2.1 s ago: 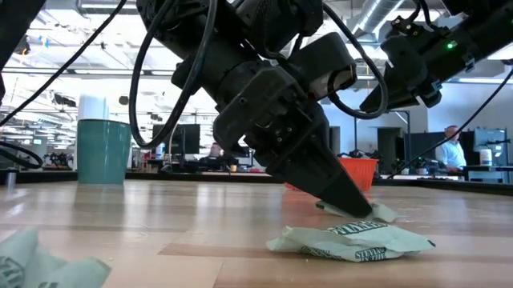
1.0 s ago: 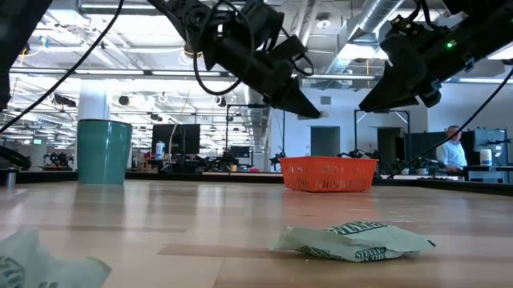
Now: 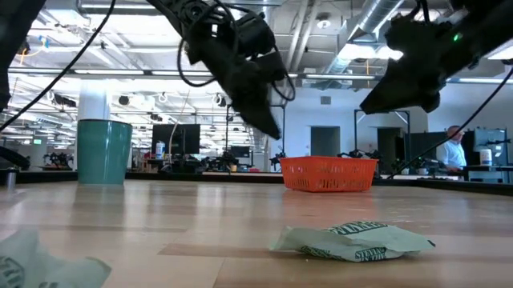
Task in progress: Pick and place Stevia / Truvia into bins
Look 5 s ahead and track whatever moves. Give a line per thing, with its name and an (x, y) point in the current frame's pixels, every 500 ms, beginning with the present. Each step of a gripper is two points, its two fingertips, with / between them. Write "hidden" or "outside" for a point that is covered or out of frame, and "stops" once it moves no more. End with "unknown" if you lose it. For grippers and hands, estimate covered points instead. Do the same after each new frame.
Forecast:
green stevia packet: hidden hidden hidden hidden hidden hidden hidden hidden (452, 106) (397, 90) (347, 106)
robot's left gripper: (280, 137)/(279, 134) (254, 143)/(249, 139) (261, 139)/(257, 136) (263, 139)/(258, 135) (263, 139)/(258, 136) (263, 139)/(259, 136) (262, 139)/(258, 136) (262, 140)/(258, 136) (263, 139)/(259, 136) (262, 140)/(259, 137) (255, 155)/(252, 154)
robot's right gripper: (361, 108)/(364, 111) outside/(437, 6) outside outside outside outside outside outside (502, 147)/(502, 147) (378, 82)/(378, 82) (334, 108)/(334, 108)

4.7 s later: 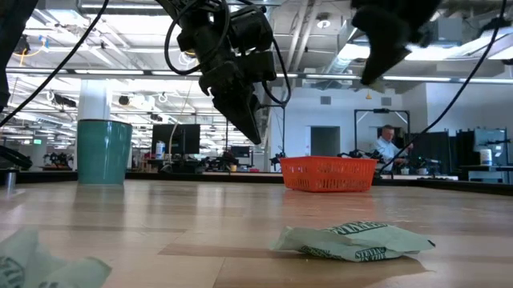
green stevia packet: (372, 83) (334, 117) hidden hidden hidden hidden hidden hidden hidden hidden hidden
orange plastic basket: (329, 174) (329, 174) (329, 174) (329, 174) (329, 174) (329, 174) (329, 174) (330, 174) (337, 174) (360, 175) (372, 175)
robot's left gripper: (260, 143)/(257, 141) (260, 156)/(257, 156) (261, 154)/(262, 155) (253, 158)/(254, 158) (270, 134)/(274, 130) (274, 158)/(279, 155) (276, 147)/(282, 143) (283, 166)/(290, 162) (287, 172)/(294, 168) (307, 173)/(313, 170) (334, 171)/(339, 168)
robot's right gripper: (364, 84)/(365, 84) (326, 118)/(326, 118) (323, 146)/(327, 146) (324, 132)/(329, 132) (341, 116)/(344, 117) (359, 111)/(359, 111) (382, 108)/(382, 109) (412, 94)/(412, 94) (448, 84)/(448, 84) (465, 76)/(465, 76) (474, 117)/(474, 117)

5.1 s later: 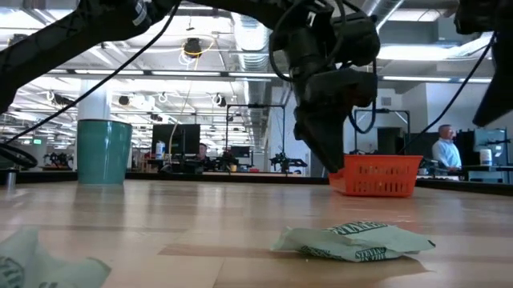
green stevia packet: hidden hidden hidden hidden hidden hidden hidden hidden hidden (418, 59) (390, 90)
robot's left gripper: (335, 172)/(340, 169) (252, 174)/(242, 171) (230, 165)/(214, 165) (227, 161)/(209, 164) (229, 158)/(214, 164) (260, 100)/(257, 108) (330, 41)/(346, 32) (336, 33)/(366, 18) (330, 16)/outside (332, 55)/(367, 45) (342, 50)/(380, 38)
robot's right gripper: (477, 124)/(477, 124) outside outside outside outside outside outside outside outside (456, 67)/(456, 67) (373, 103)/(373, 103)

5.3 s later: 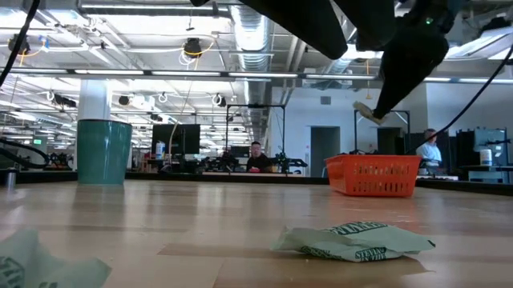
green stevia packet: (369, 113) (374, 154) (374, 154) (374, 154) hidden (374, 154) (374, 154) (374, 154) hidden hidden hidden
green stevia packet: (353, 242) (353, 242) (353, 242) (353, 242) (348, 239) (351, 202) (391, 81) (377, 90) (373, 119) (369, 148) (368, 154)
robot's left gripper: (344, 50)/(382, 38) (351, 48)/(392, 33) (347, 116)/(392, 98) (333, 170)/(384, 164) (316, 247)/(366, 269) (324, 249)/(328, 252) (400, 62)/(400, 62) (379, 100)/(380, 100) (367, 122)/(371, 120) (347, 116)/(360, 108) (290, 88)/(297, 90)
robot's right gripper: (376, 117)/(376, 117) (380, 118)/(379, 119) (461, 99)/(455, 101) outside outside outside outside outside outside outside outside

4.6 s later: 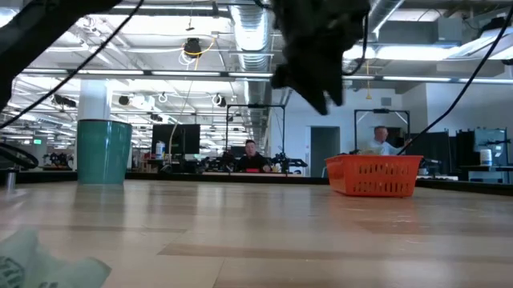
green stevia packet: hidden hidden hidden hidden hidden hidden hidden hidden hidden (392, 87) (368, 112)
robot's left gripper: (328, 113)/(341, 105) (296, 81)/(305, 82) (308, 83)/(319, 85) (361, 59)/(383, 56) (360, 59)/(383, 56) (360, 59)/(383, 56) (361, 59)/(386, 55) (362, 59)/(386, 55) (361, 59)/(386, 55) (361, 57)/(387, 51) (360, 56)/(387, 50)
robot's right gripper: outside outside outside outside outside outside outside outside outside (376, 78)/(376, 78) (359, 101)/(360, 102)

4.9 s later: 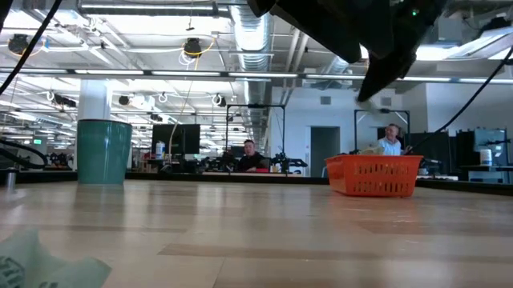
green stevia packet: (368, 105) (371, 140) (372, 154) stops
green stevia packet: (38, 269) (38, 269) (38, 269) (38, 269) (38, 269) (33, 269) (59, 271) (199, 194) (339, 117) (364, 118) (355, 126)
robot's left gripper: (361, 56)/(387, 50) (314, 60)/(329, 54) (141, 25)/outside (128, 109)/outside (161, 204)/outside outside outside (220, 129)/(219, 129) (344, 105)/(344, 106) (361, 125)/(361, 125) (358, 130)/(359, 130)
robot's right gripper: (360, 99)/(360, 100) (397, 104)/(395, 106) (481, 73)/(469, 79) (501, 45)/(486, 53) (502, 42)/(487, 50) (496, 42)/(481, 50) (495, 41)/(481, 50) (491, 41)/(478, 49) (478, 36)/(467, 44) (489, 36)/(477, 43) outside/(497, 31)

